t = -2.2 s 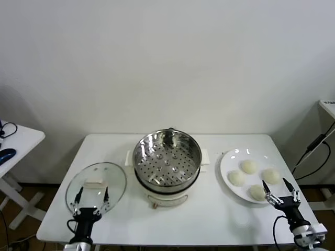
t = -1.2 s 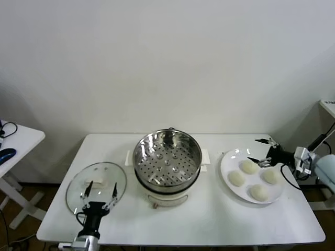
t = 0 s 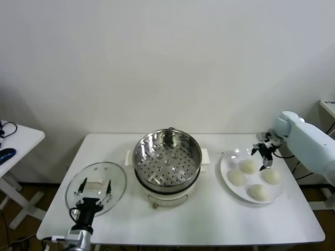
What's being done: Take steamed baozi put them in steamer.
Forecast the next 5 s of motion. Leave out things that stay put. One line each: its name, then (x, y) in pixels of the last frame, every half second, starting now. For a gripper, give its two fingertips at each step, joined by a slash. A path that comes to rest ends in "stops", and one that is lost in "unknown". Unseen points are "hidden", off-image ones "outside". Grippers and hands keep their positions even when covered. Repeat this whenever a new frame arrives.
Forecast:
white baozi: (249, 166) (249, 166) (249, 166) (248, 165) (245, 155) (226, 135) (192, 130) (172, 143) (170, 148) stops
robot's left gripper: (85, 180)/(108, 181) (83, 182)/(106, 183) (82, 183)/(106, 184) (83, 183)/(106, 185) (81, 184)/(105, 185) stops
robot's right gripper: (251, 156)/(259, 172) (245, 158)/(252, 174) (245, 160)/(251, 174) (245, 161)/(251, 173) (243, 154)/(249, 166) (221, 126)/(232, 137) (182, 129)/(198, 134) (161, 145)/(176, 146) (162, 150)/(177, 151) (162, 151)/(180, 152) (165, 142)/(185, 143)

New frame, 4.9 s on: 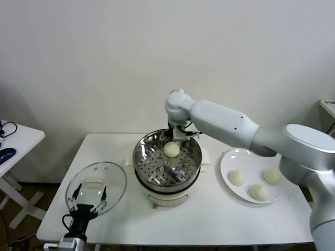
white baozi: (237, 178) (237, 178) (237, 178) (237, 178) (237, 178) (237, 178) (237, 176) (237, 168) (226, 136) (189, 139) (158, 146)
robot's left gripper: (80, 185)/(104, 187) (82, 181)/(106, 183) (83, 181)/(107, 183) (83, 181)/(106, 183) (81, 183)/(105, 185) (81, 183)/(104, 185) (80, 183)/(104, 185) (81, 182)/(105, 184) (86, 181)/(109, 183) stops
robot's right gripper: (164, 146)/(183, 146) (193, 125)/(212, 135) (232, 135)/(243, 152) (240, 158)/(248, 176) (238, 167)/(244, 184) (233, 169)/(239, 186) (232, 172)/(238, 187) (232, 164)/(237, 178) (222, 132)/(226, 146) (184, 123)/(186, 136) (154, 143)/(156, 156)

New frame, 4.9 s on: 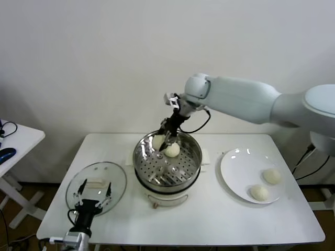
white baozi: (160, 142) (154, 157) (154, 163) stops
robot's left gripper: (85, 181)/(108, 184) (85, 182)/(108, 185) (84, 182)/(107, 185) (83, 183)/(106, 185) (84, 183)/(107, 185) (86, 183)/(109, 186) (87, 186)/(110, 189) (85, 188)/(108, 191) stops
robot's right gripper: (157, 139)/(159, 152) (152, 153)/(154, 167) (151, 159)/(153, 173) (151, 156)/(155, 173) (178, 141)/(185, 158) (232, 148)/(242, 167) (262, 174)/(272, 194) (261, 180)/(270, 200) (255, 183)/(264, 201) (253, 184)/(261, 201) (253, 185)/(261, 200)

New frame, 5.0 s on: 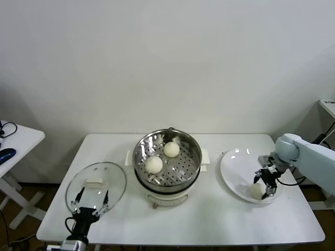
white baozi: (259, 191) (250, 171) (225, 136) (187, 143) (177, 162) (170, 175) stops
robot's left gripper: (83, 189)/(106, 191) (84, 187)/(107, 190) (88, 188)/(110, 190) (88, 187)/(110, 189) (85, 189)/(108, 191) (86, 190)/(108, 192) (86, 189)/(108, 191) (85, 188)/(108, 191) (84, 188)/(107, 190) (86, 182)/(109, 185) (90, 181)/(113, 184)
robot's right gripper: (253, 185)/(261, 200) (244, 167)/(253, 182) (217, 134)/(232, 146) (179, 144)/(198, 147) (161, 168)/(180, 167) (161, 180)/(179, 177) (161, 183)/(180, 180) (159, 183)/(180, 179) (162, 166)/(184, 164) (199, 137)/(218, 151) (256, 137)/(267, 156)

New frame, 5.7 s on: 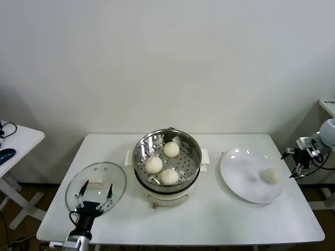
white baozi: (271, 176) (271, 176) (271, 176) (271, 174) (271, 172) (249, 154) (221, 133) (188, 137) (182, 152) (184, 157) (185, 160)
robot's left gripper: (87, 182)/(110, 185) (85, 183)/(108, 185) (85, 183)/(108, 185) (85, 183)/(108, 186) (85, 183)/(107, 186) (86, 182)/(109, 185) (90, 182)/(113, 185) (92, 182)/(115, 185) stops
robot's right gripper: (281, 159)/(289, 178) (273, 165)/(280, 183) (268, 167)/(275, 184) (268, 170)/(274, 186) (268, 169)/(273, 182) (257, 153)/(260, 167) (223, 126)/(225, 140) (187, 130)/(189, 143) (180, 148)/(181, 162) (183, 155)/(186, 168) (183, 155)/(186, 170)

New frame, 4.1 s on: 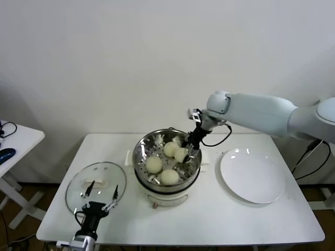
white baozi: (182, 155) (184, 158) (185, 161) stops
robot's left gripper: (93, 182)/(115, 186) (93, 183)/(116, 187) (94, 182)/(116, 186) (93, 182)/(116, 185) (89, 179)/(112, 182) (89, 176)/(112, 180) (92, 177)/(116, 182) (87, 178)/(110, 183) (78, 168)/(96, 179) (86, 170)/(92, 183) (89, 173)/(92, 186)
robot's right gripper: (180, 150)/(182, 164) (184, 155)/(186, 169) (182, 155)/(186, 171) (179, 150)/(182, 166) (181, 135)/(182, 152) (199, 121)/(196, 140) (218, 117)/(208, 134) (246, 132)/(229, 143) (258, 160)/(239, 166) (261, 165)/(242, 169) (260, 160)/(241, 165)

